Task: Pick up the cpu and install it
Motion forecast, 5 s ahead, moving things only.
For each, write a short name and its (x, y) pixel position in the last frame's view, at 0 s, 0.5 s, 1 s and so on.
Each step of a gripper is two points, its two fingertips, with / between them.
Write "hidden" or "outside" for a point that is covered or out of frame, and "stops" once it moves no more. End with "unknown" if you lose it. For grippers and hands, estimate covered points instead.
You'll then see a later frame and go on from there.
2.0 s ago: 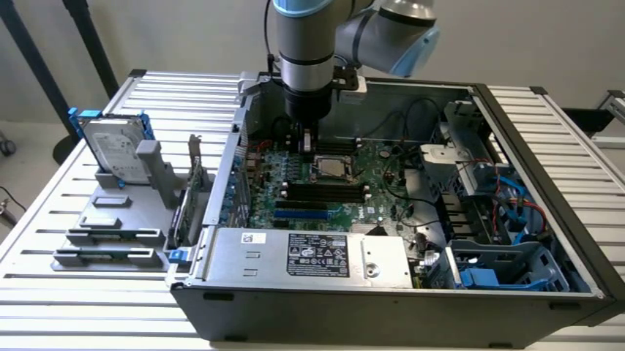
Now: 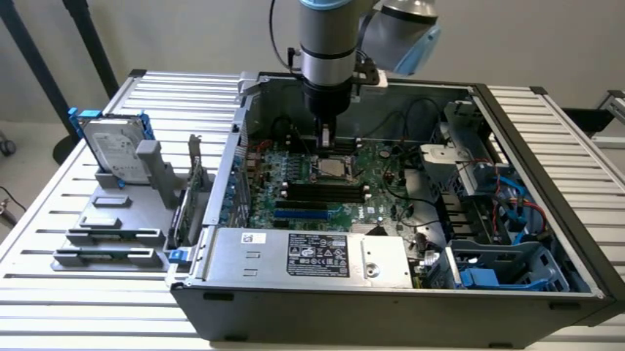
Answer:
gripper: (325, 156)/(325, 155) (337, 152)/(337, 152) (350, 148)/(350, 147) (363, 144)/(363, 143) (375, 142)/(375, 142) (385, 142)/(385, 142) (384, 146)/(384, 145) (382, 149)/(382, 149) (377, 150)/(377, 150) (371, 150)/(370, 150) (363, 150)/(363, 150)

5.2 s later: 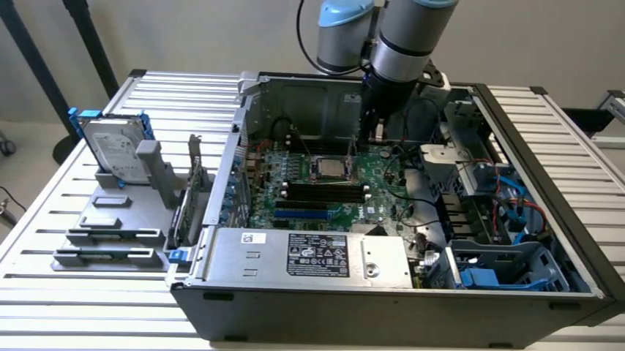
metal CPU socket load plate: (353, 150) (347, 151) (342, 152) (338, 155) (335, 158) (334, 160) (333, 163) stops
gripper: (359, 150)/(359, 149) (349, 149)/(349, 149) (339, 149)/(339, 148) (329, 149)/(329, 149) (321, 151)/(321, 150) (316, 153)/(316, 153) (314, 157)/(314, 157) (314, 160)/(314, 160) (313, 164)/(313, 163) stops

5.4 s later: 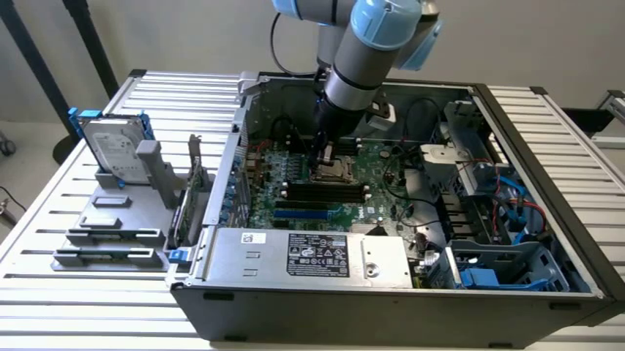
gripper: (312, 165)/(312, 165) (311, 161)/(311, 161) (306, 160)/(306, 160) (299, 160)/(299, 159) (299, 159)/(299, 159) (299, 159)/(299, 159) (298, 159)/(298, 159) (294, 159)/(294, 159) (288, 157)/(288, 157) (286, 150)/(286, 150) (287, 149)/(287, 148)

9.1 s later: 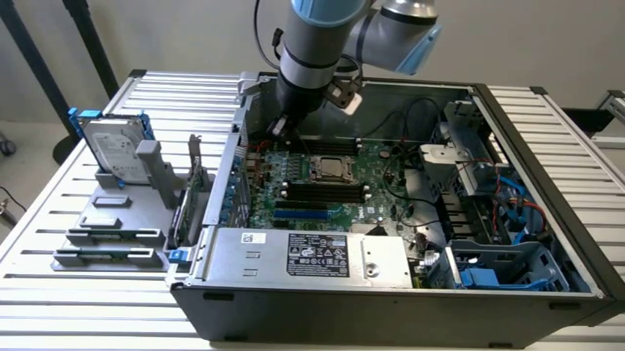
thin metal socket locking lever: (303, 142) (303, 142) (303, 142) (303, 142) (303, 142) (303, 142) (304, 141) (306, 140) (308, 140) (315, 140) (321, 141)
gripper: (288, 137)/(289, 137) (289, 138)/(289, 137) (289, 137)/(289, 137) (289, 135)/(289, 135) (290, 133)/(290, 133) (292, 133)/(292, 133) (294, 132)/(295, 132) (296, 132)/(297, 131) (299, 131)/(300, 131) (306, 131)/(306, 131) (314, 132)/(315, 131)

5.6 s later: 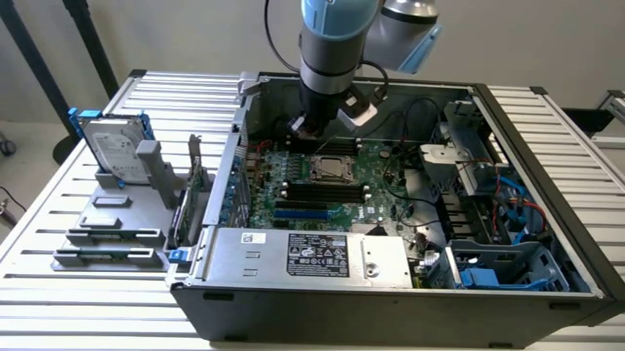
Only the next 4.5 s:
gripper: (317, 134)/(317, 134) (317, 138)/(317, 138) (316, 141)/(316, 141) (314, 144)/(314, 144) stops

